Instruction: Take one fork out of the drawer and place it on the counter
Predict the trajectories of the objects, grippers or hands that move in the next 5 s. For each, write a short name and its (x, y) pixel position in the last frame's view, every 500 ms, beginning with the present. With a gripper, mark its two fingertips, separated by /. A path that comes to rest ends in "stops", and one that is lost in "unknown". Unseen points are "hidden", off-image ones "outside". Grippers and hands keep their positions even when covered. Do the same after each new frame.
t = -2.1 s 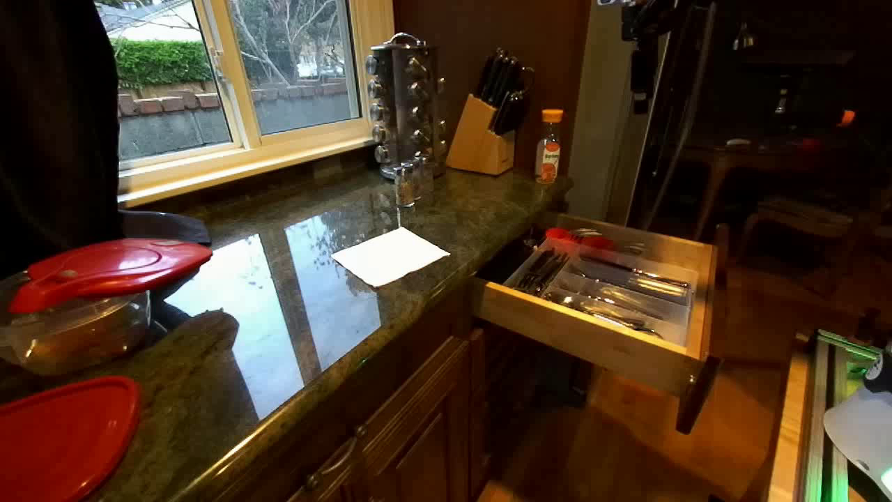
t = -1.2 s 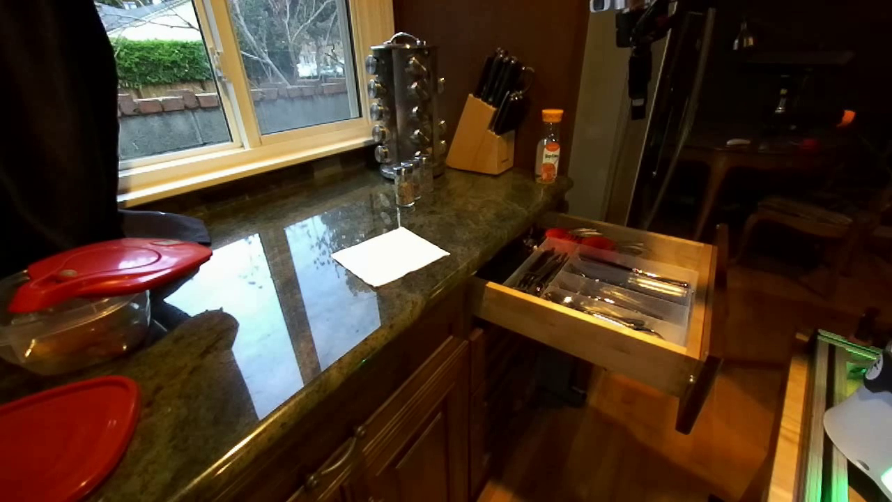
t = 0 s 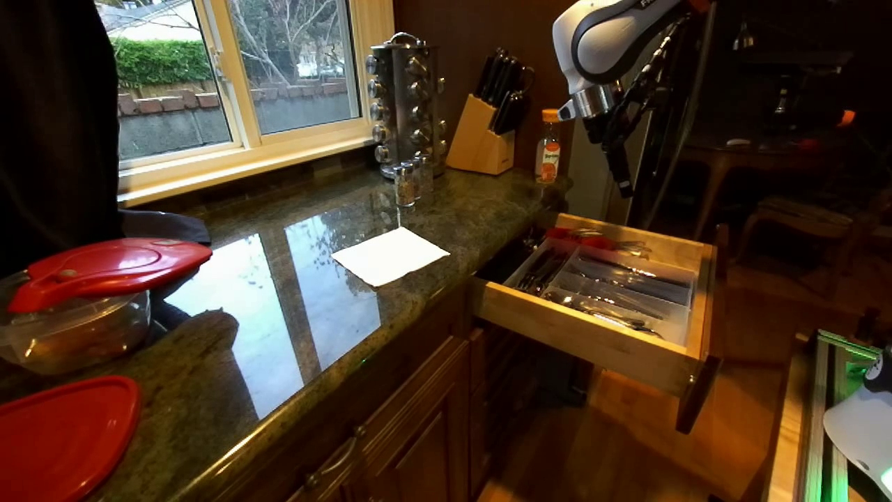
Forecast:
gripper: (625, 184)/(629, 198) (641, 227)/(638, 240) (642, 247)/(636, 258) (635, 264)/(629, 273) (627, 276)/(622, 286) (623, 282)/(619, 289) stops

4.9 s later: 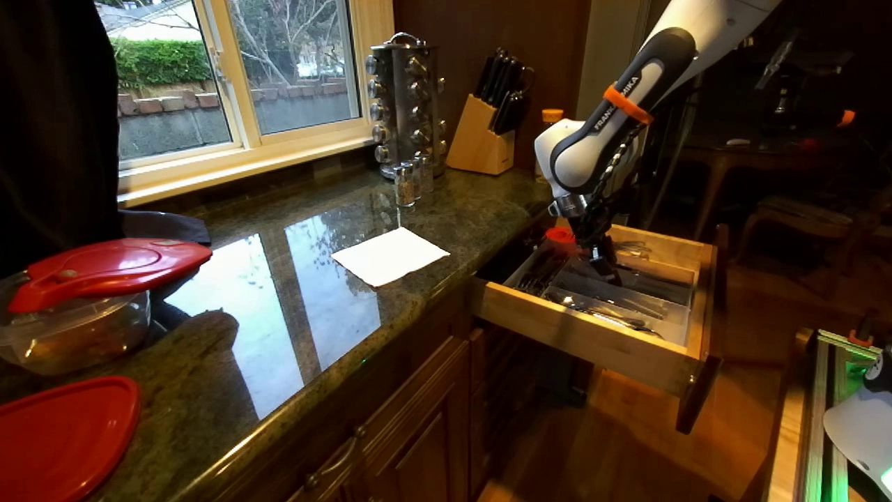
silver fork: (617, 286) (624, 275) (643, 252) (652, 207) (629, 162) (615, 157) (594, 151) (556, 148) (533, 159) (524, 164) (520, 167)
gripper: (617, 286)/(617, 288) (622, 274)/(622, 275) (640, 251)/(640, 253) (650, 206)/(650, 207) (625, 158)/(625, 159) (615, 155)/(614, 157) (592, 146)/(591, 147) (558, 147)/(557, 148) (535, 158)/(534, 159) (522, 163)/(521, 164) (526, 166)/(525, 168)

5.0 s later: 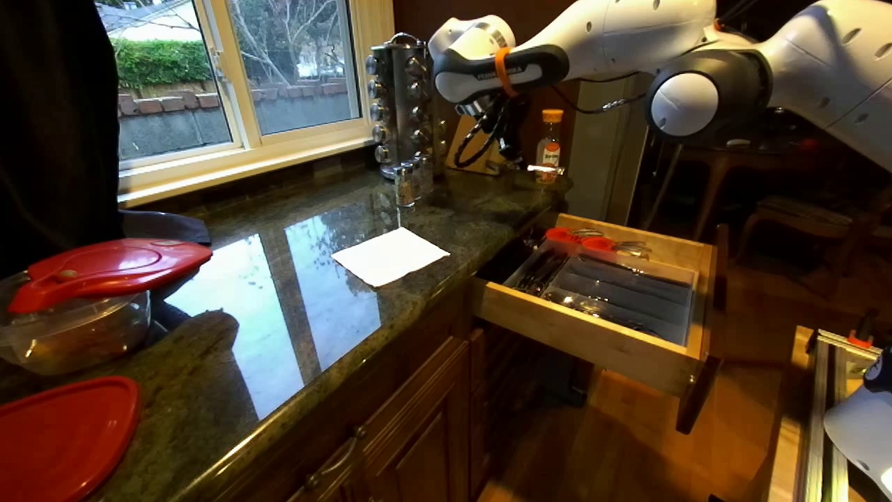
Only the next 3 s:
silver fork: (520, 167) (500, 171) (491, 179) stops
gripper: (526, 166)/(525, 168) (504, 168)/(505, 170) (495, 178)/(496, 180) (492, 176)/(497, 181) (488, 162)/(500, 175) (485, 153)/(491, 167) (456, 139)/(459, 159)

